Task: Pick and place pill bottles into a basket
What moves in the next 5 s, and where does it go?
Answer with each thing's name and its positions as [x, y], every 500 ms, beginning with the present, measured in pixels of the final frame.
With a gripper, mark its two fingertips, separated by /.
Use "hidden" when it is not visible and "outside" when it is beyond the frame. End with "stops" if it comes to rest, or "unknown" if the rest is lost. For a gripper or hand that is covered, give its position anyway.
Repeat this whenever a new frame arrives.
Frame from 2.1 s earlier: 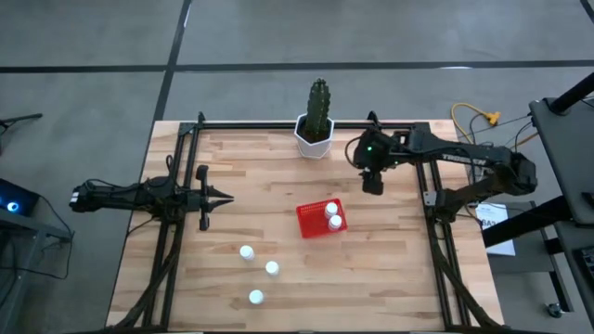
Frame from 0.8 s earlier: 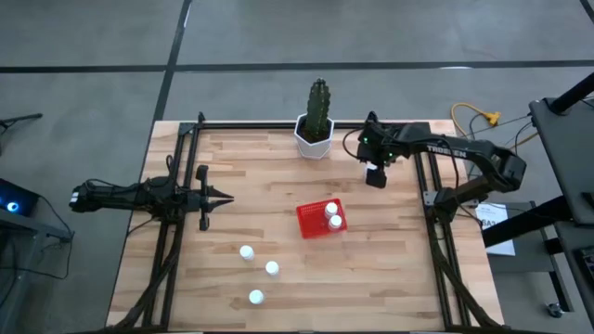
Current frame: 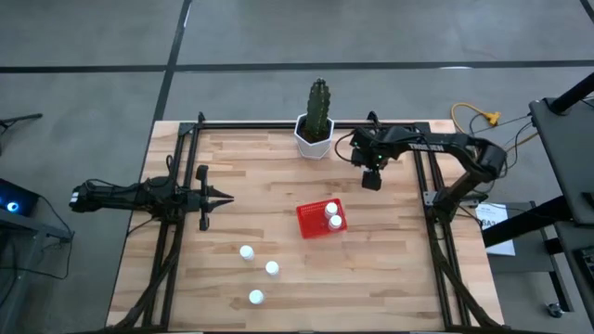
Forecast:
white pill bottle: [370, 168] hidden hidden hidden hidden hidden hidden hidden hidden [313, 217] [315, 220]
robot's right gripper: [366, 177]/[368, 166] [367, 175]/[368, 167] [362, 182]/[363, 173] [346, 196]/[345, 186] [326, 210]/[324, 201] [321, 216]/[318, 207] stops

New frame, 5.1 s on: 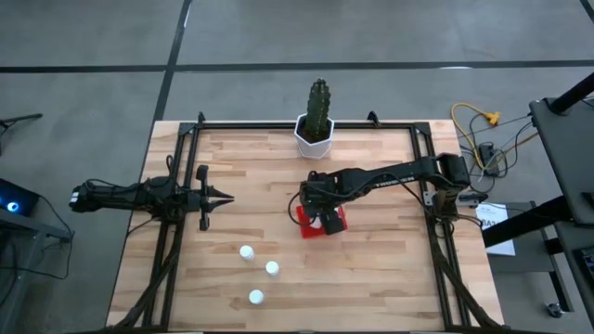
robot's right gripper: [318, 215]/[315, 205] [318, 215]/[315, 205] [316, 224]/[315, 213] [311, 224]/[314, 214] [310, 222]/[316, 213] [313, 218]/[319, 210] [315, 218]/[322, 210] [308, 214]/[316, 206] [308, 218]/[317, 211] [307, 224]/[316, 218] [310, 226]/[320, 221]

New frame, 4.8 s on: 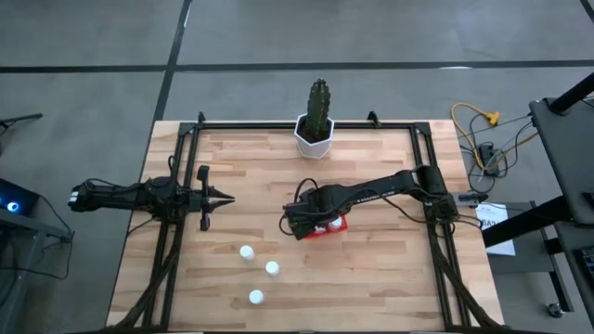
robot's right gripper: [311, 224]/[321, 219] [310, 226]/[319, 221] [311, 227]/[320, 222] [311, 227]/[318, 223] [312, 227]/[315, 224] [311, 225]/[314, 222] [316, 221]/[316, 221] [305, 224]/[306, 223] [301, 230]/[308, 224] stops

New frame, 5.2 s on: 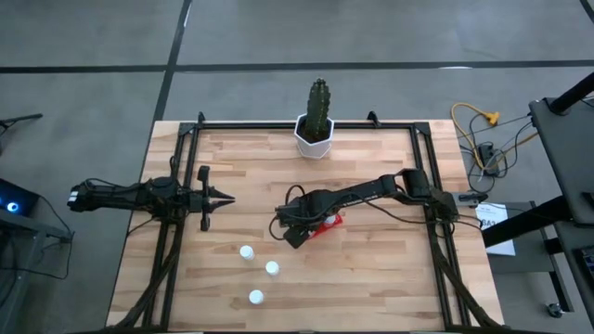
white pill bottle: [311, 228] hidden hidden [273, 189] [272, 186] [291, 191] [289, 186] [288, 186] [288, 188] [288, 192] [290, 196]
robot's left gripper: [235, 200]/[235, 201] [235, 200]/[235, 201] [236, 200]/[235, 201] [236, 200]/[236, 201] [236, 200]/[236, 201] [236, 200]/[236, 201] [236, 200]/[236, 201] [236, 200]/[236, 201] [235, 196]/[235, 197] [238, 186]/[239, 189] [244, 182]/[245, 198]
robot's right gripper: [303, 233]/[310, 226] [305, 230]/[309, 225] [301, 215]/[305, 209] [277, 194]/[280, 187] [271, 192]/[272, 184] [289, 196]/[288, 188] [288, 192]/[287, 184] [287, 192]/[287, 185] [288, 195]/[287, 187] [288, 198]/[287, 191] [289, 205]/[288, 198]

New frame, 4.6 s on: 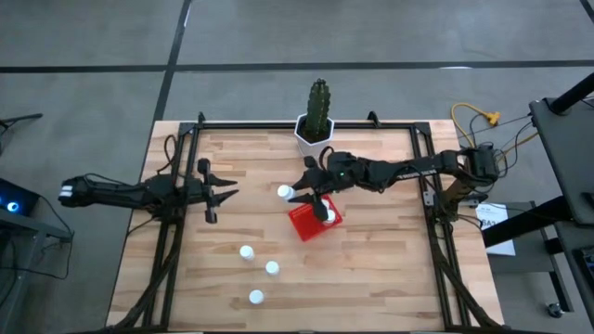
white pill bottle: [288, 193] [291, 197] [293, 202] [295, 205] [294, 208] stops
robot's left gripper: [240, 184]/[240, 190] [246, 183]/[247, 201] [264, 193]/[264, 211] [281, 198]/[280, 217] [287, 200]/[287, 219] stops
robot's right gripper: [288, 200]/[287, 193] [290, 205]/[289, 198] [296, 206]/[295, 199] [298, 211]/[296, 205] [291, 215]/[290, 209] stops

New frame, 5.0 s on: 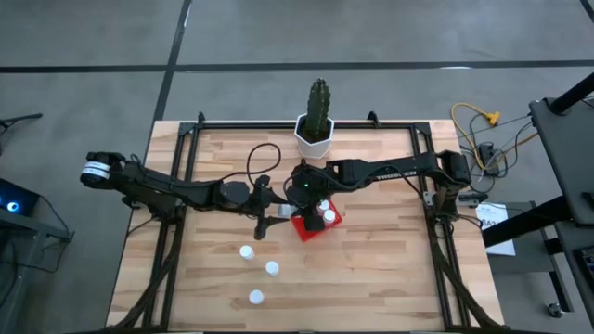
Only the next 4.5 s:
robot's right gripper: [291, 215]/[290, 209] [291, 215]/[289, 209] [291, 215]/[290, 209] [291, 215]/[289, 209] [291, 214]/[290, 209] [291, 215]/[289, 208] [295, 212]/[293, 202] [292, 205]/[289, 195] [305, 198]/[303, 189] [316, 195]/[315, 187]

